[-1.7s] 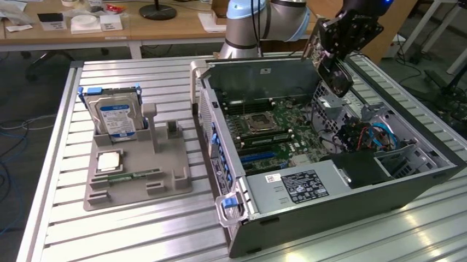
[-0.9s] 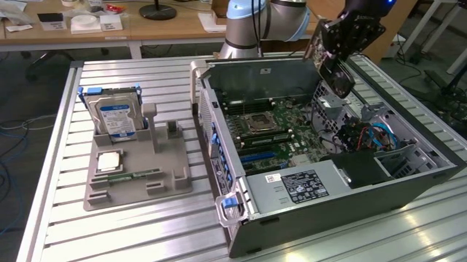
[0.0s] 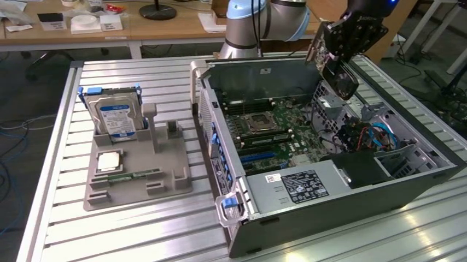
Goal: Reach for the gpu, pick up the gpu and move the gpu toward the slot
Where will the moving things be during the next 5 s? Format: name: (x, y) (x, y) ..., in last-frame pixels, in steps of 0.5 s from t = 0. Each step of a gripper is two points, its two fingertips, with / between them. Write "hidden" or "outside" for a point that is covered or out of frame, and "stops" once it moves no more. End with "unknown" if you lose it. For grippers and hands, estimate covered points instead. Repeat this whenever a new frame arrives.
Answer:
graphics card: (333, 66) (334, 68) (335, 70) (336, 72) stops
gripper: (338, 67)/(332, 67) (338, 67)/(332, 68) (337, 70)/(330, 71) (340, 74)/(333, 74) (342, 74)/(336, 75) stops

